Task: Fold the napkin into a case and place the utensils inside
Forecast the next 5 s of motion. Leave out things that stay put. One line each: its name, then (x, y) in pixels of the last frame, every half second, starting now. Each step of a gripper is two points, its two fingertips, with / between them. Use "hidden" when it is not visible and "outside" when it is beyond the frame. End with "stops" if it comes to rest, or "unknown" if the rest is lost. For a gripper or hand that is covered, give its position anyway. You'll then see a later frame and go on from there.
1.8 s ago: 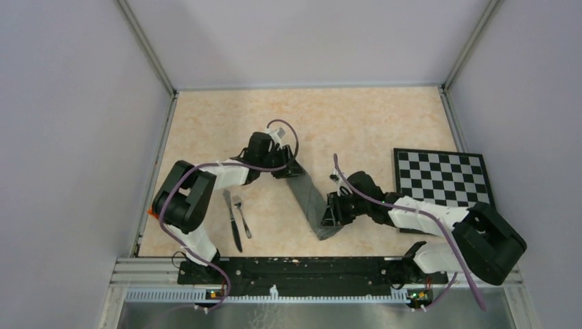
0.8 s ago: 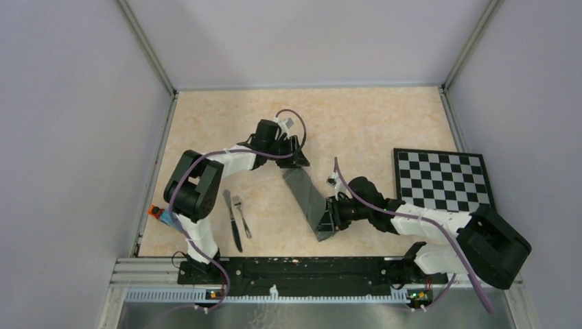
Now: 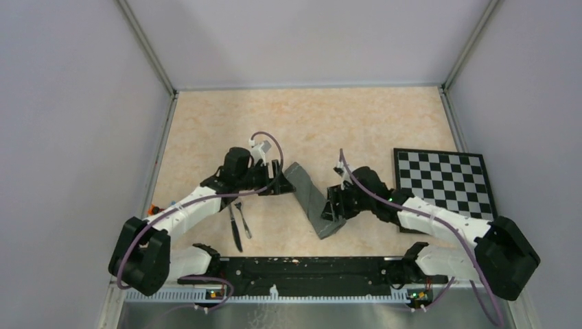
grey folded napkin: (314, 200) (321, 198) (338, 193) (342, 195) stops
silver fork: (243, 216) (243, 216) (243, 216) (243, 216) (243, 216) (243, 216) (243, 216) (252, 214) (271, 214) (273, 221) (274, 224)
robot's left gripper: (283, 190)/(296, 189) (302, 202)/(309, 201) (332, 185)/(339, 184) (317, 181)/(332, 182) (240, 208)/(252, 202) (233, 215)/(244, 210) (236, 203)/(241, 200) (246, 191)/(251, 190) (275, 196)/(278, 195) (280, 204)/(284, 203) (281, 206)/(284, 206)
robot's right gripper: (321, 216)/(333, 212) (338, 221)/(342, 221) (347, 218)/(352, 218) (348, 209)/(363, 210) (333, 209)/(346, 206) (333, 208)/(345, 204) (334, 209)/(346, 205) (329, 213)/(340, 207) (292, 238)/(290, 217) (272, 222)/(266, 210) (272, 221)/(270, 218)

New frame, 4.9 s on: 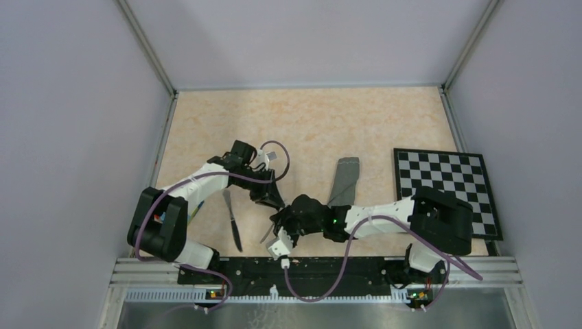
silver fork: (273, 224) (284, 224) (305, 200) (307, 202) (310, 204) (315, 201) (317, 203) (319, 205) (347, 208) (351, 216) (350, 209)
robot's left gripper: (281, 206)/(284, 206) (270, 195)/(284, 191) (280, 181)/(287, 183) (302, 184)/(306, 185) (314, 184)/(314, 184) (319, 182)/(319, 182) (322, 184)/(322, 184) (320, 185)/(324, 184) (334, 210)/(334, 210) (339, 218)/(339, 218) (340, 222)/(340, 222)
robot's right gripper: (272, 221)/(270, 218) (277, 221)/(277, 221) (306, 188)/(306, 188) (301, 201)/(301, 201) (304, 207)/(308, 204) (315, 208)/(322, 206) (318, 205)/(321, 204) (320, 206)/(320, 206) (353, 212)/(353, 212) (352, 221)/(352, 221) (350, 215)/(350, 215)

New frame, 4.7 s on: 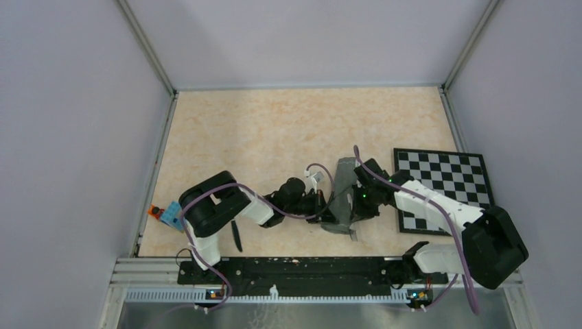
silver fork: (351, 216) (350, 203) (349, 191) (349, 185) stops
silver table knife: (233, 221) (233, 221) (233, 221) (233, 221) (233, 221) (233, 221) (233, 221) (233, 221) (235, 219) (242, 213) (249, 206)
robot's left gripper: (339, 222)/(339, 222) (340, 222)/(340, 222) (339, 223)/(339, 223) (339, 223)/(339, 223) (339, 223)/(339, 223) (336, 219)/(338, 218) (256, 203)/(277, 194) (222, 220)/(241, 206) (228, 209)/(234, 205) (237, 201)/(237, 201) (253, 193)/(258, 192)
robot's right gripper: (352, 219)/(352, 219) (351, 213)/(351, 213) (350, 198)/(350, 198) (351, 192)/(351, 192) (349, 191)/(352, 191) (347, 188)/(355, 188) (339, 192)/(350, 189) (336, 196)/(346, 193) (336, 198)/(346, 195) (334, 198)/(343, 195) (311, 210)/(320, 207)

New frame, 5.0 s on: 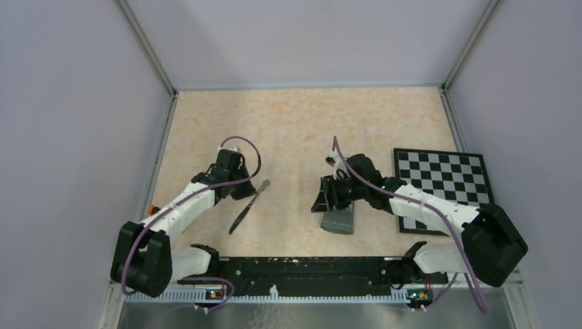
silver table knife: (249, 206) (247, 206) (248, 206) (249, 207) (251, 209) (264, 204) (274, 198) stops
robot's left gripper: (255, 192)/(256, 192) (251, 196)/(267, 197) (256, 195)/(262, 197) (257, 196)/(261, 199) (261, 197)/(261, 197) (272, 194)/(272, 194) (284, 183)/(284, 183) (269, 190)/(282, 193) (271, 192)/(280, 194) (272, 195)/(276, 196) (274, 195)/(274, 195)
robot's right gripper: (312, 209)/(321, 206) (311, 208)/(320, 205) (317, 210)/(326, 206) (319, 207)/(328, 203) (319, 207)/(327, 204) (307, 210)/(317, 207) (284, 208)/(294, 205) (297, 197)/(309, 195) (310, 197)/(321, 196) stops

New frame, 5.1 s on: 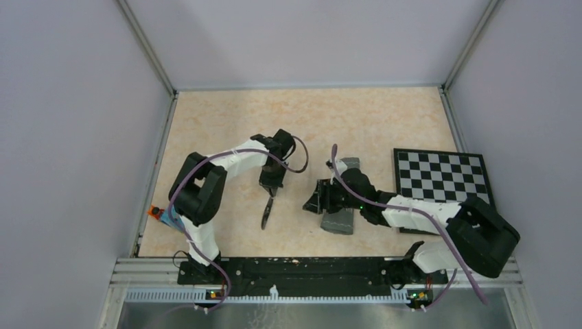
silver table knife: (272, 198) (279, 192) (285, 188) (289, 184) (287, 184) (285, 185) (294, 193) (341, 214) (350, 225) (348, 224) (346, 217)
robot's left gripper: (273, 193)/(273, 193) (279, 184)/(279, 184) (280, 182)/(288, 181) (291, 176)/(293, 177) (290, 174)/(290, 174) (287, 175)/(287, 175) (286, 180)/(292, 179) (318, 211)/(320, 211) (335, 219)/(335, 219) (337, 223)/(337, 223) (336, 227)/(336, 227)
robot's right gripper: (304, 206)/(314, 204) (277, 207)/(285, 206) (278, 204)/(278, 204) (285, 207)/(285, 207) (280, 198)/(291, 193) (283, 197)/(291, 193) (292, 203)/(294, 203) (340, 223)/(342, 224) (347, 236)/(349, 236) (348, 239)/(350, 239) (344, 226)/(345, 226)

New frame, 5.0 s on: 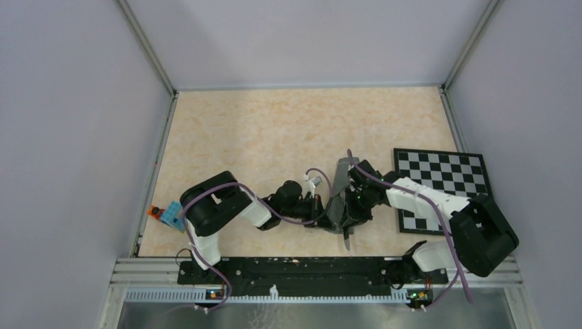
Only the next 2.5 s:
silver table knife: (346, 217) (344, 200) (342, 190) stops
robot's left gripper: (336, 227)/(336, 227) (336, 228)/(336, 228) (336, 229)/(336, 229) (336, 230)/(336, 230) (333, 230)/(333, 230) (316, 151)/(332, 165)
robot's right gripper: (343, 226)/(345, 226) (341, 208)/(343, 208) (339, 198)/(341, 199) (338, 195)/(341, 196) (334, 191)/(344, 193) (372, 139)/(393, 134)

